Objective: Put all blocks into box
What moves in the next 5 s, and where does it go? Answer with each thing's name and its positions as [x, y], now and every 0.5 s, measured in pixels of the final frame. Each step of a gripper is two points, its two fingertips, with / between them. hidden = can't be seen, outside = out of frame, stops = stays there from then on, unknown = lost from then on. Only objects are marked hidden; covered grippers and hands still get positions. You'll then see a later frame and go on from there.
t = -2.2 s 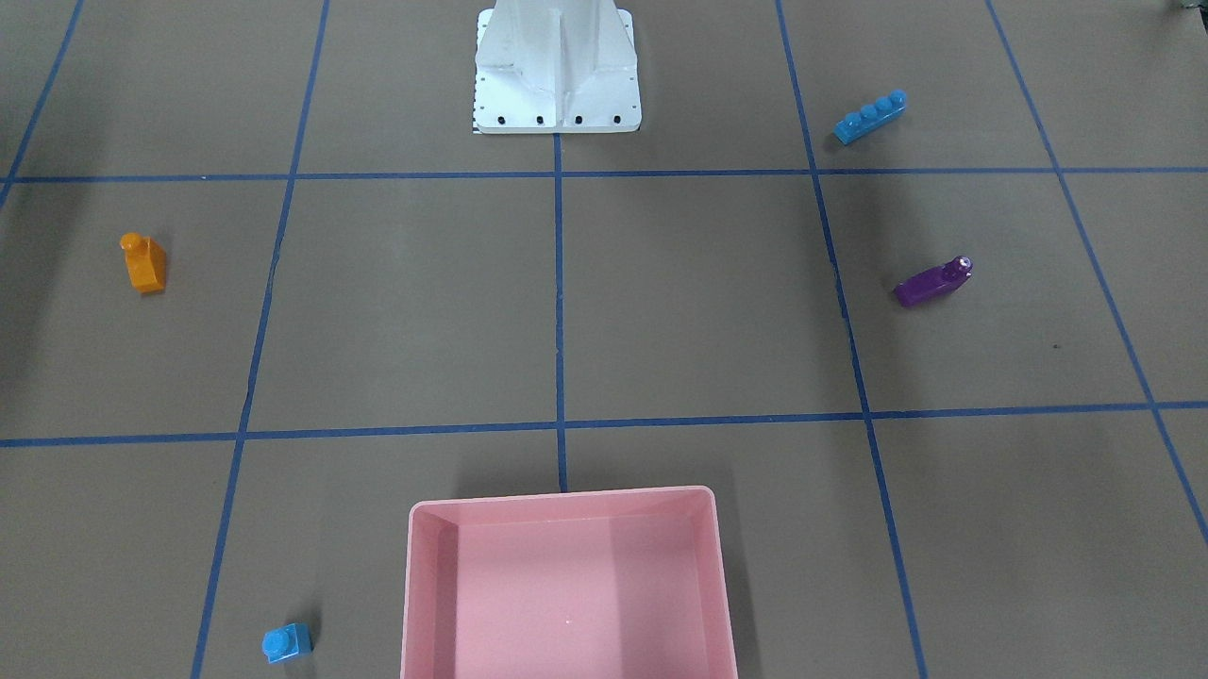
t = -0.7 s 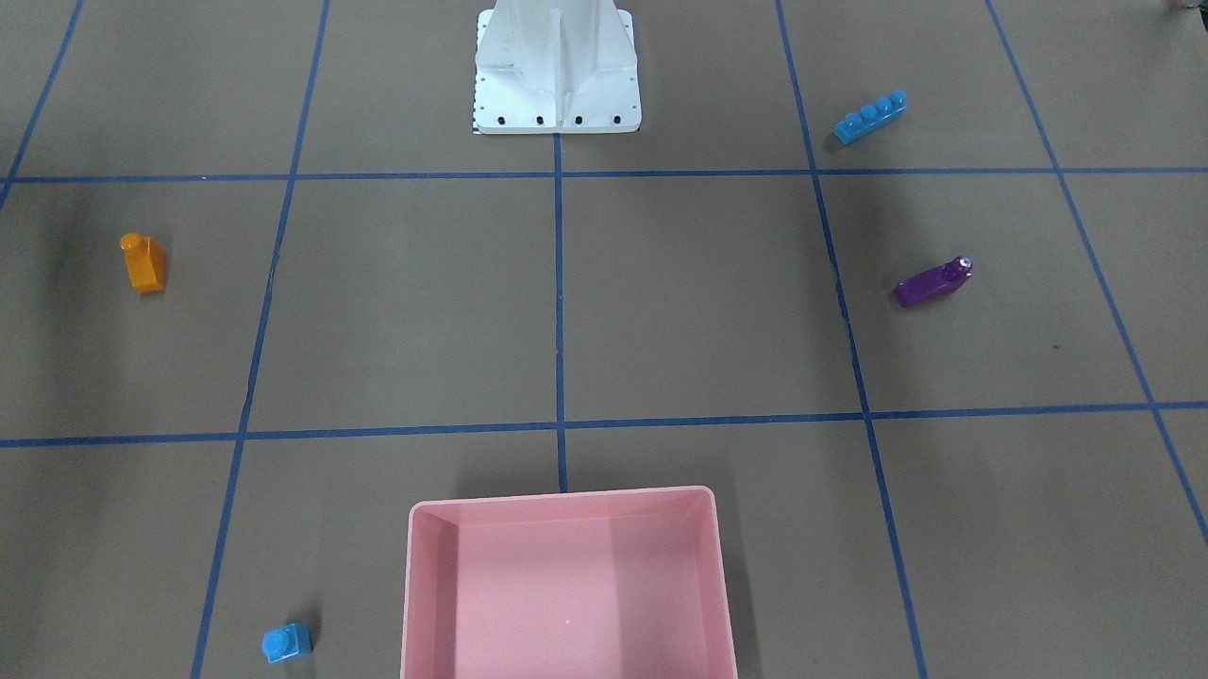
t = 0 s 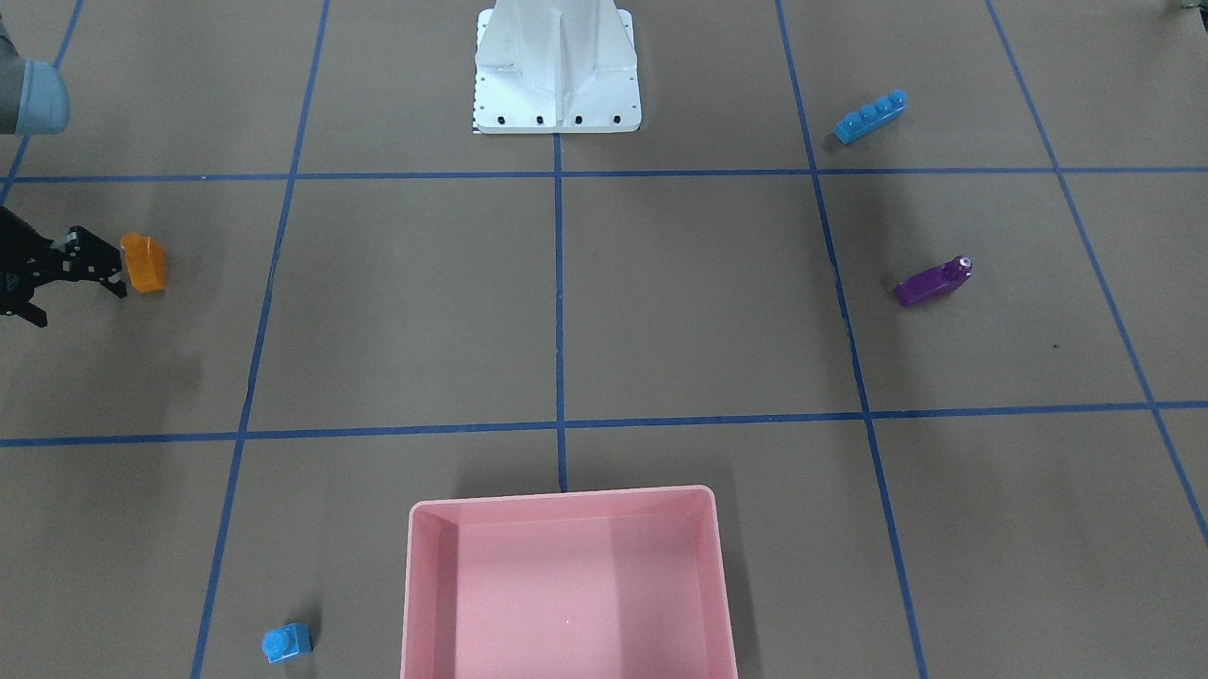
orange block: [143, 262] [143, 262] [143, 262] [137, 260] [128, 258] [109, 267] [67, 297] [96, 313] [126, 330] [141, 342] [140, 351]
robot's left gripper: outside outside outside outside outside outside/[1141, 286] [1076, 298]/[1011, 261] [1002, 296]/[945, 254] [975, 293]/[926, 250] [975, 297]/[926, 255] [963, 295]/[917, 254]
robot's right gripper: [126, 295]/[53, 323] [176, 274]/[110, 298] [173, 256]/[109, 276] [173, 250]/[115, 266] [168, 250]/[145, 257] [124, 253]/[98, 259] [100, 288]/[71, 297] [126, 313]/[95, 325] [162, 321]/[129, 336] [193, 335]/[157, 353] [196, 344]/[159, 363]

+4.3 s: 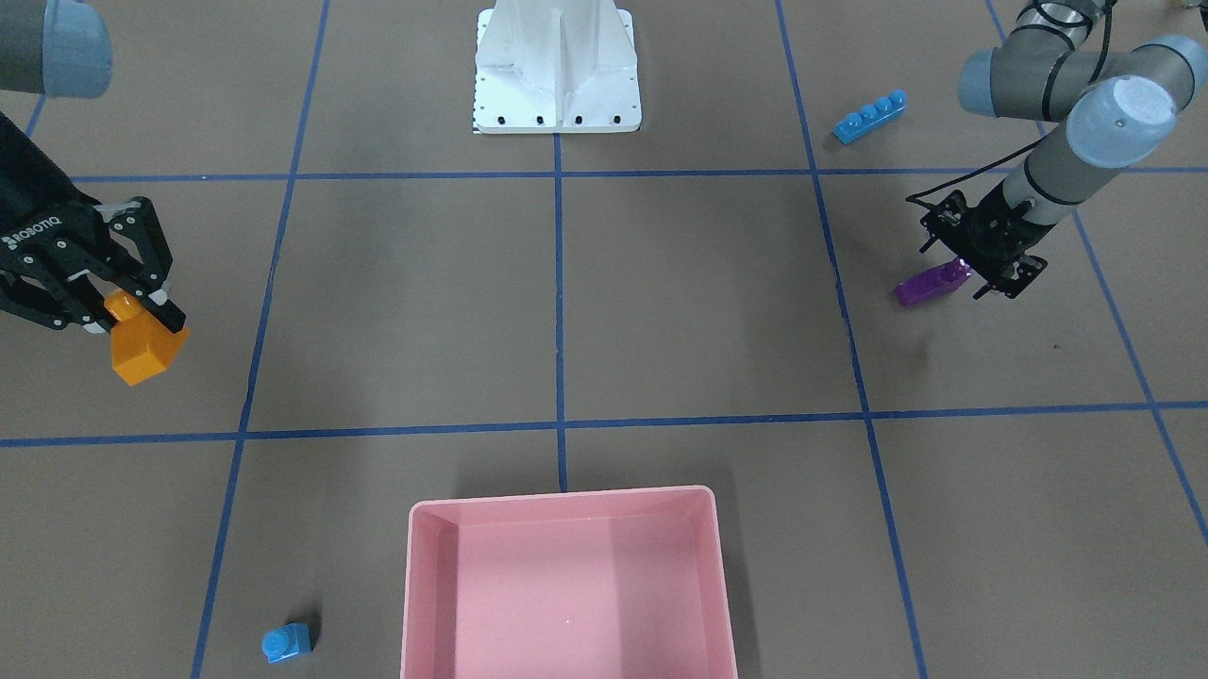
orange block: [142, 338] [141, 347] [140, 356] [218, 409] [366, 499] [506, 586] [547, 602] [570, 611] stops
purple block: [932, 281] [932, 280] [931, 279] [930, 275] [928, 267] [927, 261] [923, 276] [888, 327] [807, 427] [727, 527] [677, 570]
robot's left gripper: [975, 295]/[926, 253] [966, 295]/[920, 254] [960, 294]/[919, 257] [940, 282]/[922, 267] [918, 262]/[900, 247] [936, 262]/[916, 247] [939, 274]/[917, 258] [899, 295]/[874, 280] [832, 374]/[802, 363] [752, 498]/[719, 491] [662, 565]/[627, 561]
robot's right gripper: [180, 329]/[146, 345] [199, 342]/[162, 360] [186, 345]/[148, 365] [204, 380]/[164, 400] [352, 484]/[314, 504] [527, 554]/[492, 571] [572, 570]/[536, 588] [561, 544]/[461, 574] [368, 562]/[260, 585] [250, 620]/[146, 647] [297, 635]/[203, 660]

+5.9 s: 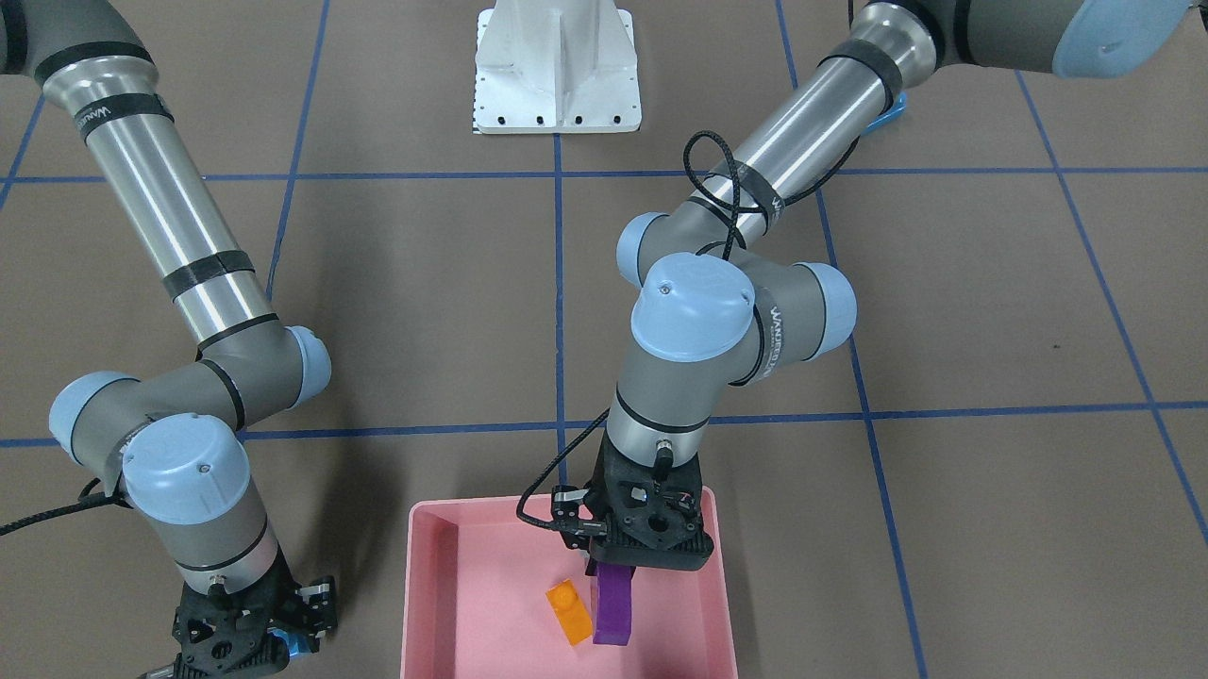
orange block: [570, 611] [557, 616] [544, 621] [542, 622] [542, 622] [542, 622] [547, 611] stops
small blue block: [287, 643] hidden hidden hidden [453, 636] hidden hidden hidden [438, 641] stops
robot's left gripper: [625, 572]/[593, 569] [623, 566]/[544, 556] [643, 555]/[549, 544] [808, 524]/[715, 514] [982, 374]/[900, 357] [968, 245]/[901, 225] [929, 173]/[871, 150] [908, 137]/[858, 110] [903, 125]/[855, 97] stops
robot's right gripper: [323, 642]/[243, 661] [310, 657]/[278, 665] outside outside [497, 646]/[458, 656] [534, 625]/[487, 638] [567, 613]/[465, 637] [555, 614]/[450, 638] [477, 545]/[360, 565] [287, 417]/[162, 438] [134, 380]/outside

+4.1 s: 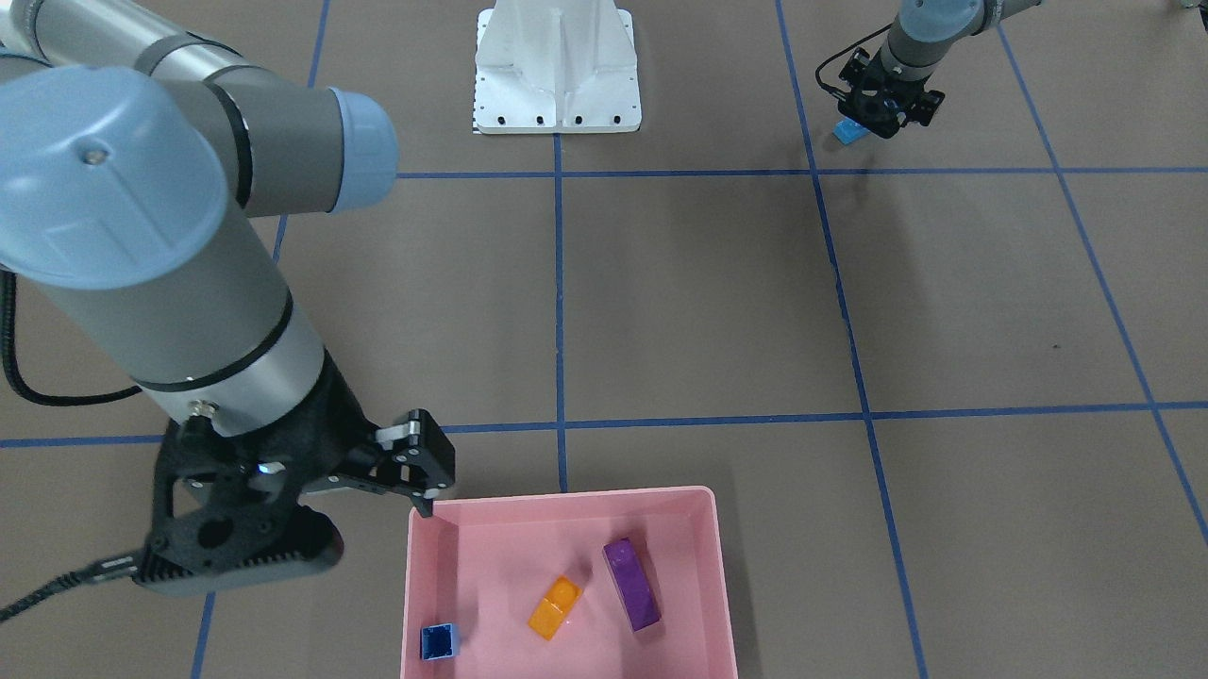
long blue block: [870, 117] [868, 118] [866, 118] [864, 119] [851, 104] [872, 105] [891, 141] [886, 190] [871, 240] [856, 291] [845, 313]
robot's left gripper: [902, 125]/[855, 97] [900, 125]/[855, 97] [897, 131]/[854, 104] [875, 117]/[857, 108] [862, 99]/[844, 91] [878, 97]/[857, 91] [900, 139]/[877, 134] [897, 213]/[872, 210] [870, 275]/[843, 272] [858, 298]/[831, 295] [862, 307]/[835, 304]
robot's right gripper: [436, 514]/[317, 534] [248, 402]/[119, 426] [117, 379]/outside [59, 368]/outside [15, 331]/outside outside outside outside outside outside outside

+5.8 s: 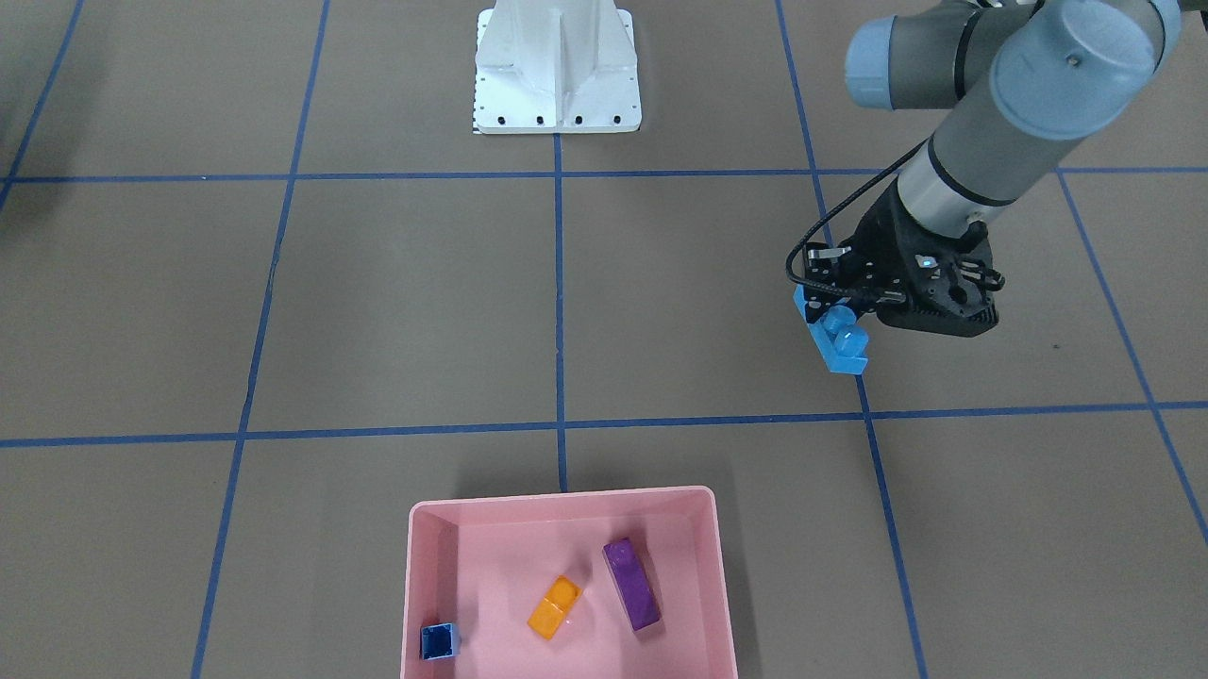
long blue block: [830, 326] [767, 406] [703, 486] [639, 566] [623, 580] [608, 593] [593, 605] stops
green block: hidden hidden hidden hidden hidden hidden [28, 466] [233, 568] [392, 630] [436, 599] [463, 580]
robot's left gripper: [838, 324]/[809, 320] [758, 369]/[726, 367] [687, 480]/[653, 483] [647, 552]/[613, 558] [652, 557]/[592, 566] [743, 521]/[645, 541] [953, 457]/[854, 464] [1096, 409]/[999, 406] [1122, 400]/[1026, 396] [1143, 397]/[1047, 394] [1155, 374]/[1061, 367]
robot's right gripper: outside outside outside outside outside outside [16, 466]/outside [269, 611]/[229, 618] [446, 633]/[406, 638] [532, 600]/[470, 611] [516, 571]/[411, 592]

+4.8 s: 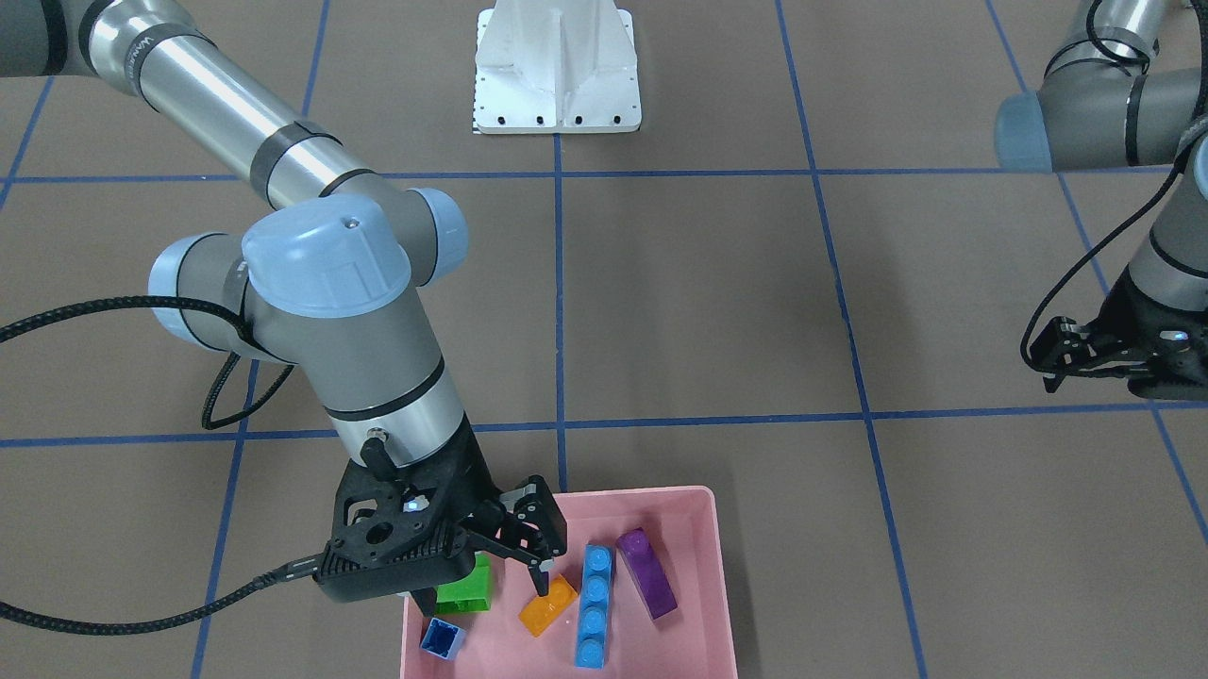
robot's left gripper: [1147, 389]/[1053, 386] [1177, 354]/[1083, 344] outside/[1168, 300] outside outside outside outside stops
robot's right gripper: [542, 589]/[441, 608] [405, 504]/[299, 529] [134, 436]/[25, 471] outside outside outside outside outside stops

